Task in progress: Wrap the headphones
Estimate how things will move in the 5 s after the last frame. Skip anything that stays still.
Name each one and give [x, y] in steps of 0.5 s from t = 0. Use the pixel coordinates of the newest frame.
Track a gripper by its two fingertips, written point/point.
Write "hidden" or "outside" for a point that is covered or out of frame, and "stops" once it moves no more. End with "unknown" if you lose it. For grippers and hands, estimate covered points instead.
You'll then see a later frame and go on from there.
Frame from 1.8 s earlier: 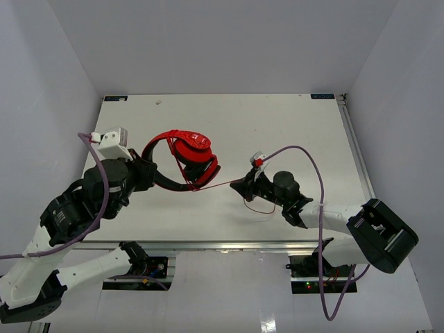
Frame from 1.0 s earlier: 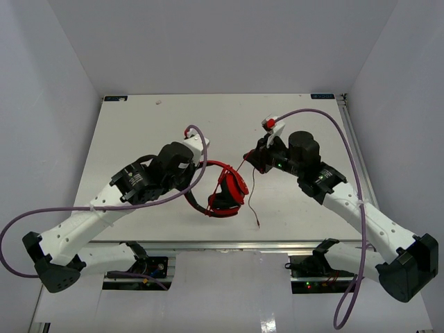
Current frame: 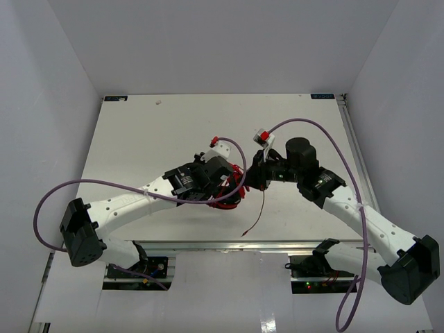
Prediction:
red and black headphones with cable: [225, 187] [225, 183] [226, 177] [222, 170] [221, 170] [221, 173] [223, 174] [223, 176] stops
robot's left gripper: [194, 170]/[195, 171] [194, 174]/[196, 174] [190, 173]/[192, 173] [189, 173]/[191, 173] [189, 175]/[191, 174] [191, 177]/[193, 177] [193, 179]/[194, 179] stops
robot's right gripper: [236, 180]/[236, 180] [227, 194]/[227, 194] [221, 207]/[221, 206] [223, 210]/[223, 210] [223, 209]/[224, 208] [222, 207]/[224, 205] [222, 206]/[224, 203] [222, 207]/[225, 203] [222, 206]/[226, 200] [222, 207]/[229, 199] [223, 214]/[229, 203]

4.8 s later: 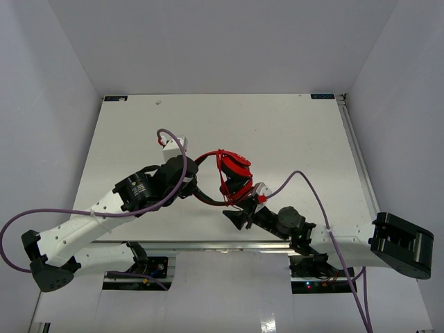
red and black headphones with cable: [225, 178] [230, 174] [233, 171] [237, 180] [247, 212] [237, 222] [228, 203] [229, 206] [224, 200] [222, 196] [221, 200]
robot's left gripper: [195, 181]/[196, 181] [200, 179]/[201, 178] [205, 176]/[207, 176] [212, 181]/[213, 181] [228, 196]/[229, 197] [226, 191]/[227, 193] [218, 174]/[219, 175] [225, 174]/[226, 175] [223, 171]/[223, 172] [219, 167]/[219, 169] [221, 173]/[221, 174]
robot's right gripper: [223, 211]/[230, 201] [225, 219]/[231, 208] [227, 220]/[230, 212] [233, 206]/[234, 206] [237, 209]/[238, 209] [239, 209]/[239, 208] [244, 207]/[245, 207] [245, 203]/[245, 203] [241, 201]/[241, 201] [238, 197]/[239, 196] [236, 193]/[237, 192]

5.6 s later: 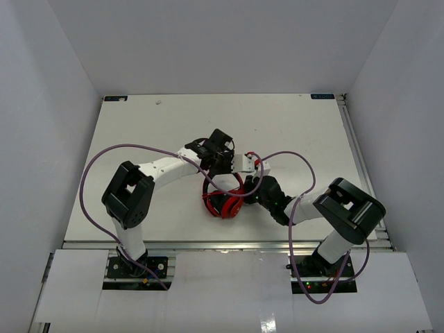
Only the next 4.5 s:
red and black headphones with cable: [223, 196] [221, 194] [221, 194] [220, 192] [220, 188] [221, 180] stops
robot's left gripper: [223, 168]/[223, 170] [217, 171]/[217, 172] [214, 173]/[215, 176] [211, 161]/[216, 179] [210, 149]/[220, 166] [209, 148]/[224, 162] [202, 149]/[212, 153] [229, 195]/[229, 195] [212, 182]/[224, 188] [189, 172]/[211, 178]
robot's right gripper: [238, 189]/[240, 189] [239, 187]/[243, 187] [243, 188]/[249, 187] [251, 189]/[258, 189] [256, 188]/[263, 187] [258, 189]/[266, 188] [253, 189]/[258, 188] [259, 181]/[264, 179] [255, 186]/[275, 180] [261, 182]/[282, 178]

